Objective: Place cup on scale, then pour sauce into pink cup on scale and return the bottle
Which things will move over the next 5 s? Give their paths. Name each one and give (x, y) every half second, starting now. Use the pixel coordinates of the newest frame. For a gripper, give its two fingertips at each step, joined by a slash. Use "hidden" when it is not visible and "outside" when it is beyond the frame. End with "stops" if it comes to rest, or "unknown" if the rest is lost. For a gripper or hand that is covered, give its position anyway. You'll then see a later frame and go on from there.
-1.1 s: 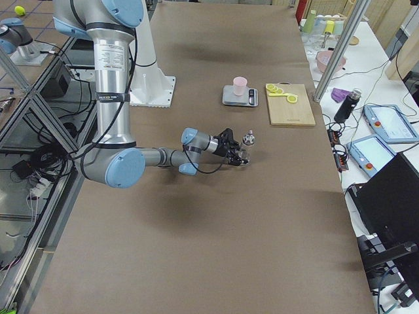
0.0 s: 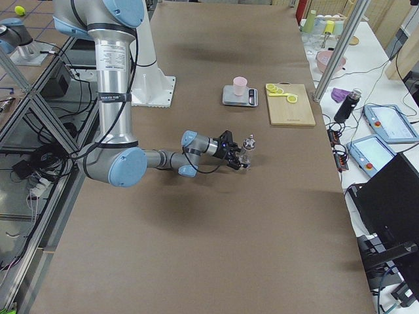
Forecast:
robot's right gripper: (245, 153)/(247, 167) (243, 150)/(245, 164) (232, 150)/(235, 164) (227, 155)/(230, 169) (229, 163)/(232, 178) (239, 179)/(243, 195) (251, 197)/(257, 218) (259, 205)/(265, 227) (261, 206)/(268, 228) (247, 188)/(252, 209) (235, 198)/(237, 220)

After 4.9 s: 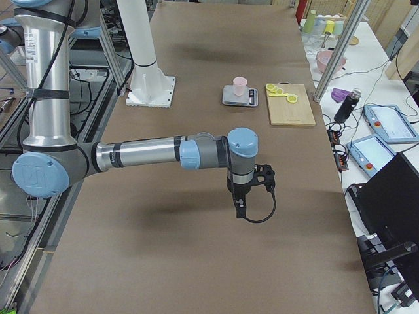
robot's right gripper: (237, 194)/(240, 216) (228, 202)/(228, 225) (225, 208)/(225, 231) (222, 203)/(222, 226) (224, 198)/(225, 221) (225, 196)/(227, 218) stops

